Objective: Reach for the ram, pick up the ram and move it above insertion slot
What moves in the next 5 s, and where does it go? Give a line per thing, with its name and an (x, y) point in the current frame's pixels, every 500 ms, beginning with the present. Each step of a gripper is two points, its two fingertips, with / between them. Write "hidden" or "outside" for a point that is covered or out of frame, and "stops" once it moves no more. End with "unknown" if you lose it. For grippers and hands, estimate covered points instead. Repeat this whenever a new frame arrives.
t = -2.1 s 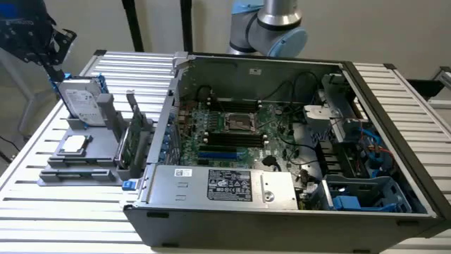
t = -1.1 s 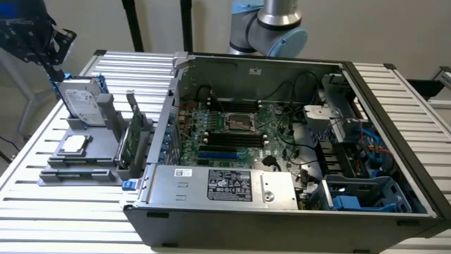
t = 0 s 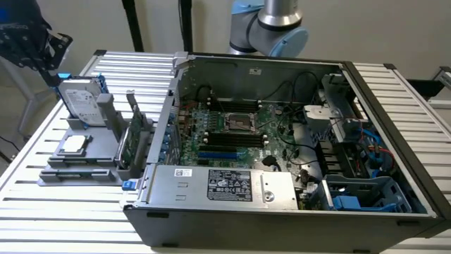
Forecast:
gripper: (56, 83)/(56, 83) (52, 89)/(51, 89) (47, 94)/(47, 94) (45, 98)/(44, 98) (45, 101)/(44, 101) stops

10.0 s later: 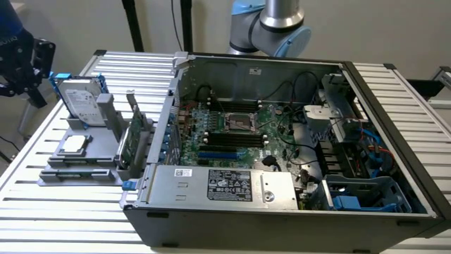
gripper: (41, 104)/(40, 104) (41, 104)/(41, 105) (41, 105)/(41, 105) (42, 105)/(42, 106) (42, 106)/(42, 106) (43, 106)/(43, 107) (44, 107)/(43, 107) (45, 105)/(42, 111) (48, 104)/(40, 118) (49, 111)/(41, 124) (49, 118)/(41, 132)

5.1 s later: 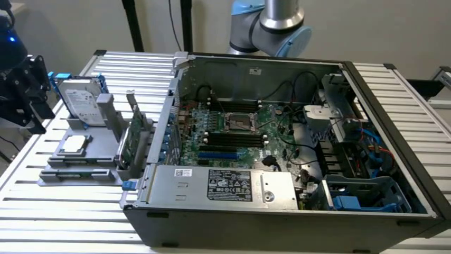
gripper: (49, 119)/(41, 133) (51, 124)/(43, 138) (52, 129)/(45, 143) (54, 133)/(47, 147) (56, 137)/(49, 151) (58, 141)/(51, 156) (60, 144)/(53, 159) (62, 147)/(56, 162) (64, 150)/(58, 165) (66, 153)/(60, 168) (68, 156)/(62, 170)

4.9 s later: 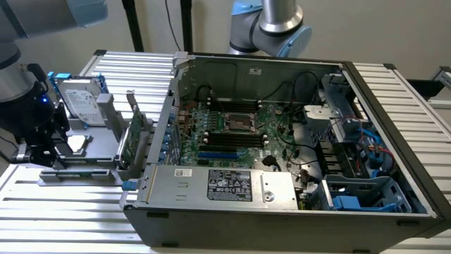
gripper: (67, 155)/(62, 170) (69, 158)/(64, 172) (72, 161)/(66, 175) (73, 163)/(68, 177) (75, 166)/(70, 180) (77, 168)/(72, 182) (79, 170)/(74, 184) (79, 169)/(75, 183) (80, 168)/(76, 182) (81, 169)/(77, 182) (79, 175)/(78, 177)

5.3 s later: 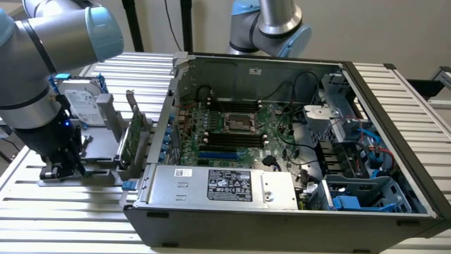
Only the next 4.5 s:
green RAM stick: (77, 175) (77, 175) (77, 175) (77, 175) (75, 173) (73, 170) (70, 167) (66, 161) (66, 155) (69, 148)
gripper: (79, 175)/(79, 176) (80, 175)/(79, 176) (80, 175)/(79, 176) (80, 175)/(79, 176) (79, 174)/(78, 175) (78, 172)/(77, 173) (75, 168)/(75, 170) (71, 162)/(71, 164) (69, 156)/(68, 157) (74, 148)/(73, 150)

